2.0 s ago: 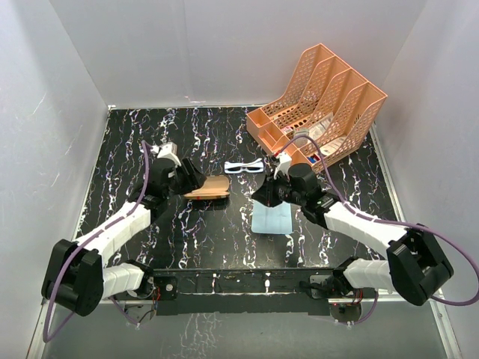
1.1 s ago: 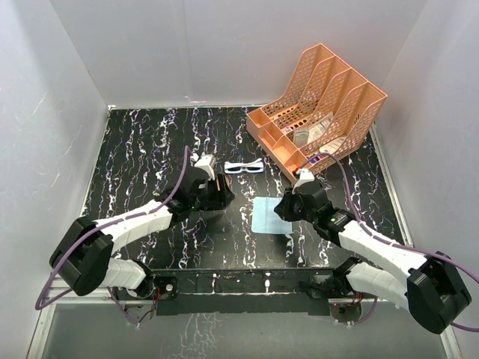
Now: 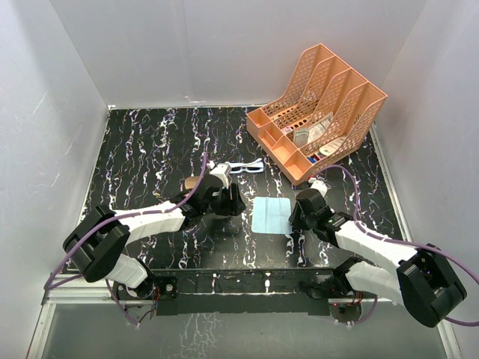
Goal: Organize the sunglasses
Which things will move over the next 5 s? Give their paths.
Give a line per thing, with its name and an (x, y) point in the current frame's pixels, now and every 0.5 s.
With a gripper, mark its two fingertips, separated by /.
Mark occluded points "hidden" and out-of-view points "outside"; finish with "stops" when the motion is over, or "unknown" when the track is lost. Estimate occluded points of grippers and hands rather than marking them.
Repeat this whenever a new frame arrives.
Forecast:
robot's right gripper: (290, 218)/(293, 219) (291, 216)/(294, 217) (288, 217)/(291, 218) (288, 218)/(289, 218) (288, 218)/(289, 218) (286, 215)/(287, 215) (280, 213)/(281, 214) (273, 216)/(274, 216) (269, 213)/(270, 213) (265, 212)/(266, 212) (262, 214)/(263, 214)

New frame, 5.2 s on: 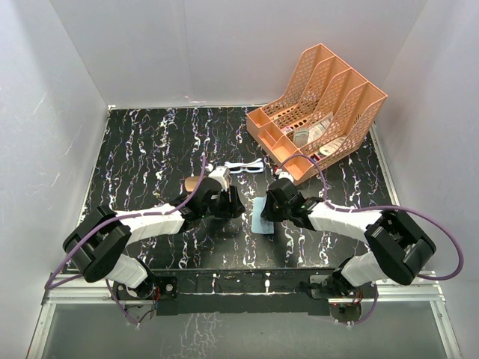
robot's left gripper: (234, 208)/(245, 209) (234, 208)/(245, 209) (233, 208)/(245, 209) (233, 208)/(245, 209) (233, 208)/(245, 209) (233, 208)/(245, 209) (239, 210)/(244, 210) (246, 217)/(248, 217) (251, 228)/(251, 228) (249, 223)/(250, 223) (251, 221)/(252, 221)

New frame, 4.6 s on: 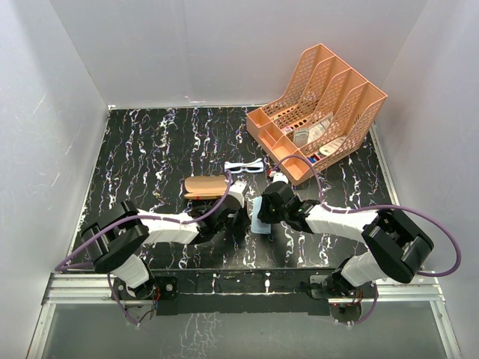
robot's left gripper: (251, 222)/(251, 222) (250, 220)/(251, 220) (248, 217)/(248, 217) (250, 206)/(250, 206) (254, 203)/(254, 203) (254, 200)/(254, 200) (256, 199)/(256, 199) (255, 199)/(256, 199) (255, 199)/(256, 199) (255, 199)/(256, 199) (250, 197)/(250, 197)
robot's right gripper: (258, 216)/(260, 216) (256, 215)/(258, 215) (254, 220)/(256, 220) (254, 221)/(255, 221) (254, 221)/(255, 221) (254, 221)/(255, 221) (254, 221)/(255, 221) (254, 222)/(256, 222) (253, 226)/(254, 226) stops

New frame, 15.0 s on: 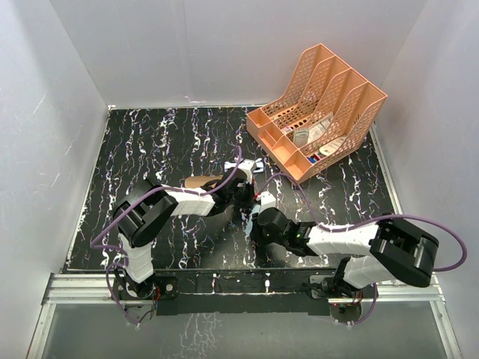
robot's left gripper: (256, 201)/(257, 202) (256, 201)/(257, 202) (255, 201)/(257, 202) (248, 202)/(250, 202) (245, 203)/(245, 203) (245, 204)/(246, 204) (245, 204)/(246, 204) (247, 205)/(248, 205) (259, 207)/(259, 207) (257, 208)/(258, 209) (254, 206)/(255, 206)
robot's right gripper: (250, 234)/(252, 233) (265, 213)/(266, 213) (271, 209)/(273, 209) (270, 209)/(271, 209) (266, 206)/(268, 206) (264, 206)/(265, 206) stops

